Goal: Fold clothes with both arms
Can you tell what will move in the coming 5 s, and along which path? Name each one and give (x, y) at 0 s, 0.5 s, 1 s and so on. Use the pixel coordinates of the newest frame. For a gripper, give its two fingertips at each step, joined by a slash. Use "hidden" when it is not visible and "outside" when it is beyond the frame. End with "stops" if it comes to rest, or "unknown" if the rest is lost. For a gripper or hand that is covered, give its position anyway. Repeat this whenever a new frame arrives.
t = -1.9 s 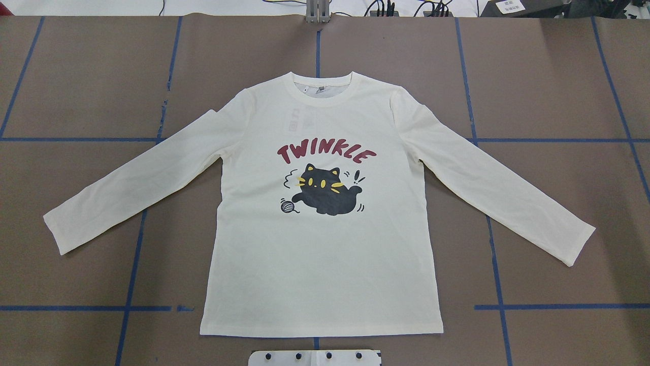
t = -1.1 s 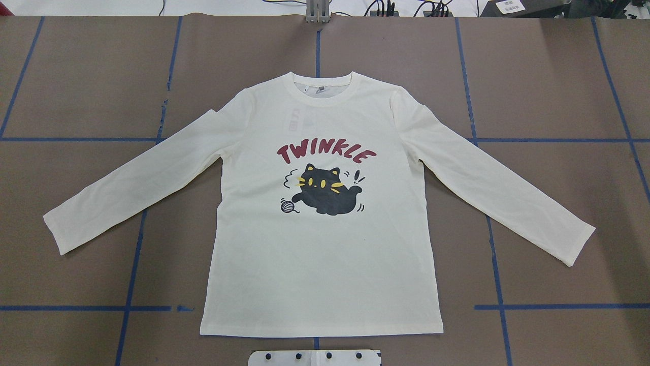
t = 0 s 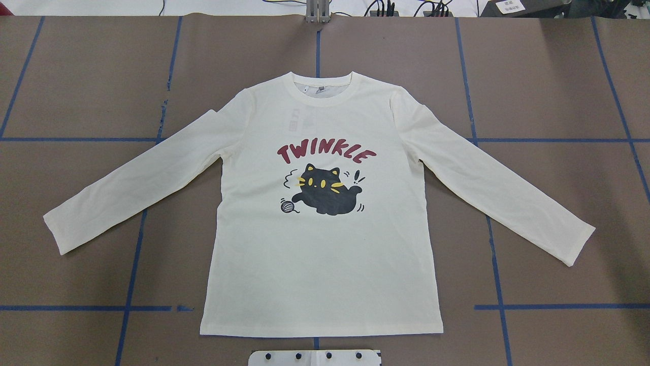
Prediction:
white long-sleeve cat shirt: (321, 204) (321, 204) (321, 204) (321, 204) (321, 204) (321, 204) (321, 204) (321, 204) (319, 204) (315, 204) (307, 203)
robot's right gripper: outside outside (606, 175)/(633, 176) (578, 202)/(602, 202) (579, 222)/(599, 221) (585, 232)/(599, 231) (589, 232)/(589, 232) (583, 227)/(583, 227) (572, 213)/(572, 213) (517, 169)/(517, 169) (439, 111)/(439, 111)

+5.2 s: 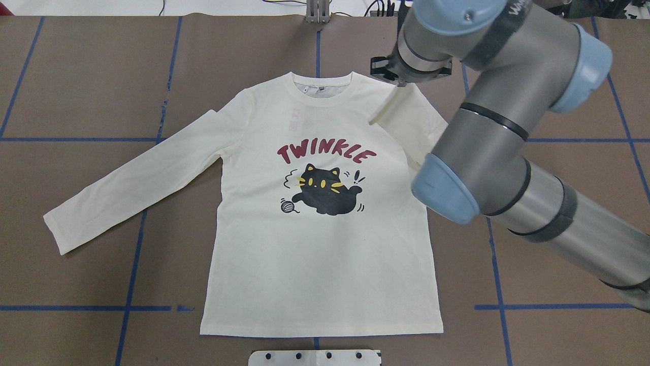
robot's left gripper: outside outside outside outside outside outside outside (11, 163)/(41, 186) (43, 207)/(72, 227) (45, 223)/(70, 243) (50, 232)/(73, 251)
robot's right gripper: (396, 80)/(396, 80) (296, 76)/(296, 76) (230, 103)/(230, 103) (215, 106)/(229, 109) (213, 81)/(254, 93) (282, 41)/(326, 52) (414, 31)/(458, 32) (555, 73)/(593, 64) (627, 104)/outside (638, 111)/outside (640, 112)/outside

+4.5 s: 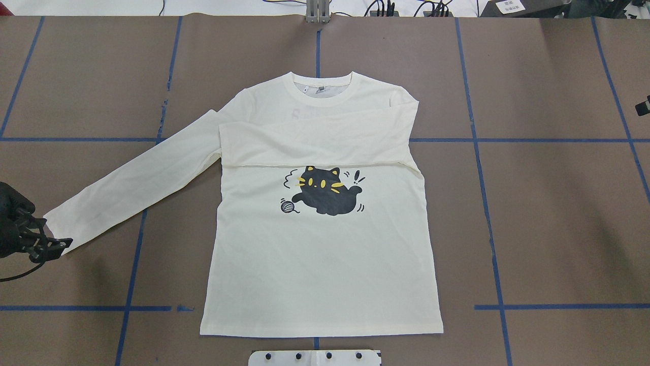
white long-sleeve cat shirt: (299, 206) (299, 206) (299, 206) (299, 206) (299, 206) (300, 206) (302, 206) (309, 206) (316, 206) stops
robot's left gripper: (45, 224)/(70, 243) (51, 233)/(74, 252) (52, 236)/(72, 253) (53, 237)/(73, 254) (57, 241)/(74, 256) (67, 246)/(67, 247) (84, 212)/(85, 212) (137, 132)/(138, 133) (227, 73)/(228, 73) (318, 111)/(319, 111) (356, 143)/(357, 144)
robot's right gripper: (638, 111)/outside (641, 113)/outside (645, 116)/outside (646, 116)/outside (648, 115)/outside (647, 115)/outside outside outside outside outside outside

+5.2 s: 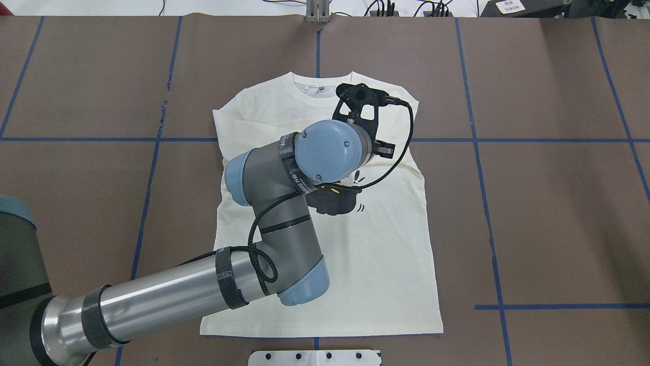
robot's left gripper: (367, 141)/(370, 142) (374, 138)/(393, 141) (318, 131)/(357, 144) (217, 110)/(253, 132) (144, 102)/(181, 122) (108, 104)/(142, 124) (105, 109)/(138, 129) stops
robot's right gripper: outside outside (634, 109)/outside (500, 102)/(539, 96) (395, 123)/(437, 118) (334, 133)/(368, 130) (310, 145)/(335, 143) (311, 153)/(332, 151) (317, 158)/(335, 154) (320, 160)/(336, 156) (328, 159)/(329, 158)

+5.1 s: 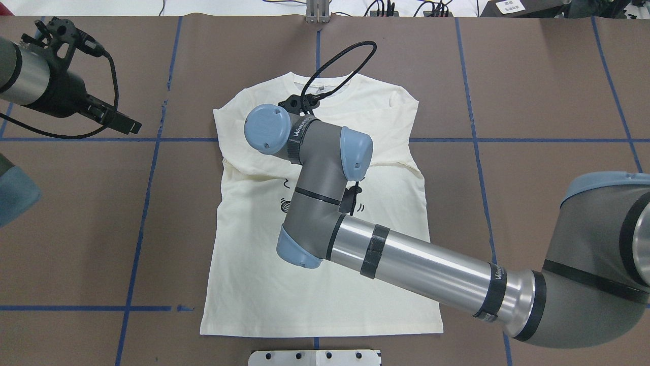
robot's left gripper: (105, 109)/(138, 129) (105, 109)/(138, 129) (105, 109)/(138, 129) (106, 110)/(139, 129) (107, 110)/(140, 130) (115, 111)/(148, 130) (145, 169)/(183, 181) (187, 267)/(222, 263) (202, 316)/(226, 310) (198, 322)/(221, 317) (200, 323)/(220, 319)
robot's right gripper: (328, 158)/(328, 158) (347, 152)/(347, 152) (384, 145)/(385, 145) (395, 143)/(396, 143) (391, 138)/(405, 133) (400, 145)/(439, 139) (415, 194)/(459, 199) (410, 254)/(451, 268) (408, 270)/(448, 285) stops

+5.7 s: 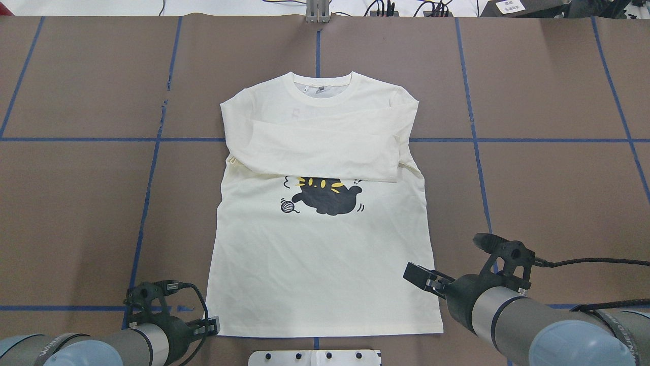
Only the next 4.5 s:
robot's left gripper: (201, 324)/(219, 320) (200, 326)/(218, 322) (202, 329)/(218, 326) (204, 329)/(216, 327) (209, 329)/(209, 328) (212, 327)/(213, 327) (216, 317)/(217, 317) (215, 309)/(216, 309) (214, 303)/(215, 303) (214, 300)/(214, 300)
robot's right gripper: (409, 268)/(448, 283) (409, 267)/(449, 283) (409, 267)/(449, 283) (409, 268)/(449, 283) (409, 268)/(449, 283) (417, 273)/(454, 289) (433, 294)/(464, 310) (435, 315)/(460, 328) (436, 320)/(457, 332) (429, 324)/(448, 335)

